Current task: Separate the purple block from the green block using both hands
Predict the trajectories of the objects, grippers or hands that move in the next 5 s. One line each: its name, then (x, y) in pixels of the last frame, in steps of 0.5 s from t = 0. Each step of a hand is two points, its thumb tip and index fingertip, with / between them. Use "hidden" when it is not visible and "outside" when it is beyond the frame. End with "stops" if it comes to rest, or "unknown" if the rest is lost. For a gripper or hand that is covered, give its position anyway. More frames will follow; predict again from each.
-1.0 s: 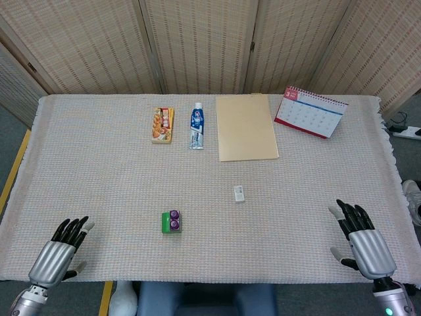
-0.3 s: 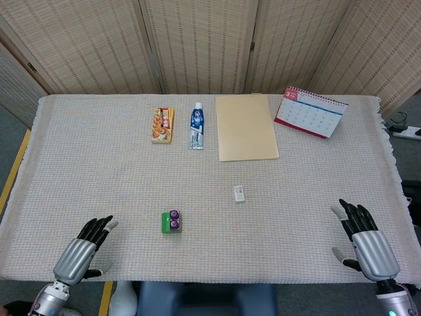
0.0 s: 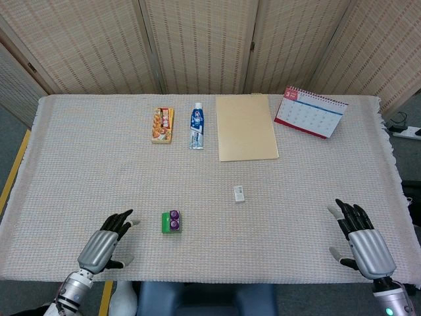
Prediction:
purple block: (174, 220) (174, 220) (174, 220) (174, 220) (174, 218) (174, 218) (177, 216) (185, 217) (191, 215) (195, 211) (200, 216)
green block: (171, 223) (171, 223) (171, 223) (171, 223) (170, 221) (172, 221) (178, 218) (187, 219) (192, 216) (197, 213) (202, 219)
left robot hand: (134, 257)/(139, 221) (162, 247)/(166, 215) (171, 237)/(176, 201) (178, 232)/(179, 201) (174, 230)/(174, 205) (175, 232)/(175, 206) (176, 234)/(178, 204) (184, 233)/(187, 205) (191, 229)/(192, 202) (197, 224)/(195, 199) (203, 228)/(201, 203)
right robot hand: (330, 248)/(328, 206) (327, 247)/(324, 206) (330, 244)/(328, 202) (333, 242)/(332, 201) (333, 242)/(333, 199) (329, 243)/(328, 201) (312, 245)/(309, 203) (255, 238)/(250, 200) (220, 232)/(215, 196) (208, 232)/(202, 197) (204, 231)/(203, 202)

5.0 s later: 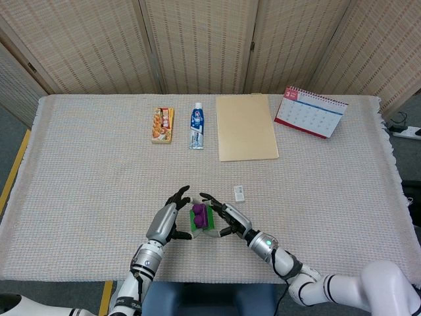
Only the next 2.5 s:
purple block: (200, 216) (200, 210) (185, 207) (170, 211) (167, 217) (170, 216)
green block: (202, 219) (207, 217) (219, 218) (244, 222) (260, 222) (257, 217)
left robot hand: (203, 228)/(201, 203) (202, 224)/(201, 197) (187, 220)/(186, 194) (171, 224)/(173, 200) (166, 228)/(168, 200) (169, 226)/(170, 189)
right robot hand: (204, 231)/(203, 202) (205, 230)/(207, 203) (220, 230)/(216, 205) (247, 233)/(239, 209) (270, 236)/(260, 208) (276, 236)/(263, 199)

